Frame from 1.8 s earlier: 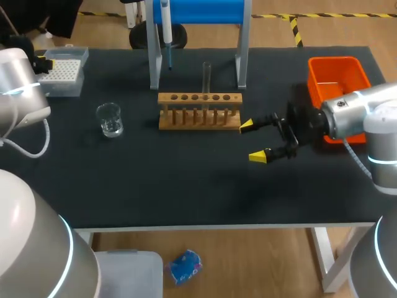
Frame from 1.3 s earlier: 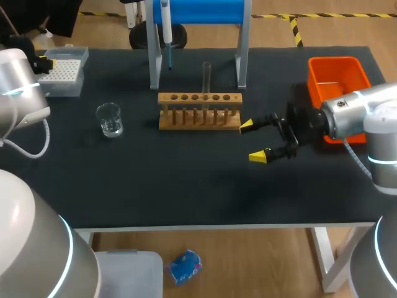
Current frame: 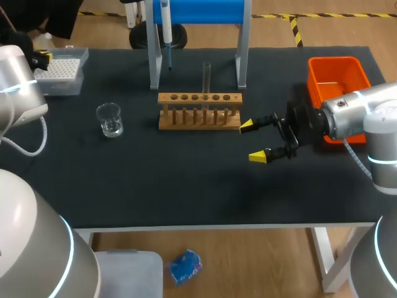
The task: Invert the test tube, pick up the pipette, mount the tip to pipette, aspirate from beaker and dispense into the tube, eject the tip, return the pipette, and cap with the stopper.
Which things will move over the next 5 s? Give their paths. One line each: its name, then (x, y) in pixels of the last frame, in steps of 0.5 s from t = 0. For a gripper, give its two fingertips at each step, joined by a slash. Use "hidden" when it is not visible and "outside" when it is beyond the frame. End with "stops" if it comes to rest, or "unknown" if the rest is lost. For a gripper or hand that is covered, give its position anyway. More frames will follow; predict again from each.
translucent blue pipette tip: hidden (49, 60) (54, 51) (67, 49) (82, 58) (97, 68) (125, 83) (156, 100) (184, 115) (199, 121) (213, 127)
robot's left gripper: (48, 55)/(50, 55) (45, 48)/(47, 49) (47, 37)/(49, 38) (71, 35)/(73, 36) (96, 54)/(97, 55) (98, 57)/(100, 59) (135, 79)/(136, 80) (180, 99)/(181, 100) (184, 101)/(185, 103) (206, 113)/(207, 115) (217, 115)/(218, 117)
robot's right gripper: (247, 157)/(238, 133) (247, 157)/(238, 133) (247, 157)/(238, 133) (247, 157)/(238, 133) (247, 157)/(238, 133) (247, 157)/(238, 133) (247, 157)/(238, 133) (247, 157)/(238, 133) (247, 157)/(238, 133) (241, 153)/(233, 126) (239, 152)/(231, 125)

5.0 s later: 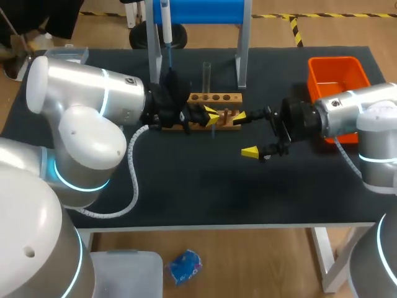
translucent blue pipette tip: (213, 127) (220, 128) (224, 131) (226, 132) (226, 132) (229, 132) (234, 134) (239, 135) (246, 136) (255, 138) (271, 139)
robot's left gripper: (217, 115)/(218, 117) (223, 116)/(224, 118) (228, 119)/(229, 121) (230, 122)/(231, 124) (231, 122)/(232, 124) (231, 122)/(232, 124) (231, 117)/(233, 123) (211, 86)/(226, 108) (201, 79)/(220, 96) (194, 72)/(213, 88) (171, 50)/(194, 63)
robot's right gripper: (239, 152)/(231, 125) (237, 147)/(229, 121) (228, 145)/(219, 119) (223, 141)/(216, 123) (218, 138)/(214, 127) (217, 135)/(215, 130) (217, 134)/(216, 132) (224, 137)/(223, 136) (240, 142)/(240, 140) (243, 141)/(243, 139) (264, 143)/(263, 141)

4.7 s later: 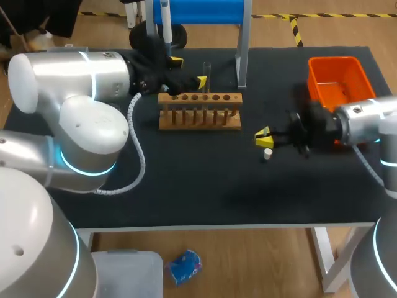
translucent blue pipette tip: (265, 138) (275, 140) stops
robot's left gripper: (184, 63)/(205, 78) (174, 50)/(198, 63) (166, 47)/(191, 58) (159, 33)/(187, 40) (158, 26)/(187, 30) (157, 21)/(186, 24) (159, 22)/(188, 24) (158, 22)/(180, 23) (157, 20)/(175, 21) (156, 19)/(173, 20) (158, 19)/(172, 19)
robot's right gripper: (253, 141)/(252, 139) (264, 143)/(263, 141) stops

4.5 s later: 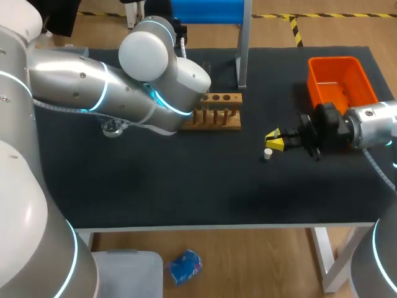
white and blue pipette: hidden hidden hidden hidden hidden hidden hidden (169, 16) (176, 23) (195, 33) (207, 39)
robot's left gripper: (156, 19)/(173, 20) (158, 19)/(172, 19) (158, 18)/(172, 18) (160, 18)/(169, 18) (161, 13)/(168, 14) (158, 0)/(166, 1) outside (166, 2)/(174, 4) (175, 9)/(182, 13) (197, 27)/(204, 33) (210, 32)/(215, 38)

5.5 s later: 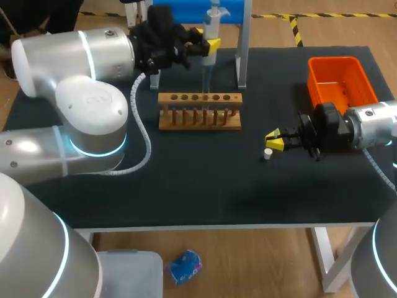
translucent blue pipette tip: (275, 140) (275, 140) (275, 140) (275, 140) (267, 136) (247, 129) (239, 127) (234, 124) (230, 120) stops
white and blue pipette: (210, 42) (229, 49) (241, 56) (243, 61) stops
robot's left gripper: (214, 34)/(219, 40) (240, 45)/(243, 51) (248, 51)/(251, 59) (249, 54)/(251, 62) stops
robot's right gripper: (264, 143)/(263, 141) (264, 143)/(263, 141) (264, 143)/(263, 141) (264, 143)/(263, 141) (258, 138)/(257, 136) (235, 131)/(235, 129) (230, 130)/(230, 128) (223, 128)/(223, 126) (218, 122)/(217, 120) stops

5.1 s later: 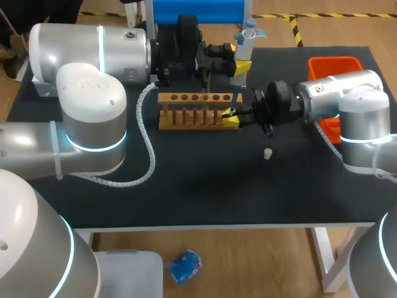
translucent blue pipette tip: (230, 119) (231, 117) (230, 117) (229, 115) (228, 115) (228, 115) (228, 114) (228, 113) (228, 114) (225, 110) (221, 104)
white and blue pipette: (242, 61) (242, 61) (242, 61) (242, 60) (242, 60) (242, 60) (243, 58) (243, 58) (242, 60) (238, 57) (232, 52)
robot's left gripper: (248, 55)/(251, 62) (248, 54)/(251, 62) (248, 54)/(251, 62) (248, 54)/(251, 62) (249, 53)/(251, 61) (248, 53)/(251, 61) (249, 52)/(251, 60) (249, 52)/(251, 59) (248, 55)/(251, 62) (248, 55)/(251, 62) (232, 44)/(235, 52)
robot's right gripper: (220, 121)/(219, 119) (220, 120)/(219, 118) (219, 120)/(218, 118) (219, 118)/(218, 116) (217, 117)/(217, 115) (218, 117)/(218, 115) (217, 115)/(217, 113) (217, 114)/(217, 112) (218, 119)/(216, 110) (232, 136)/(223, 110) (241, 137)/(231, 112)

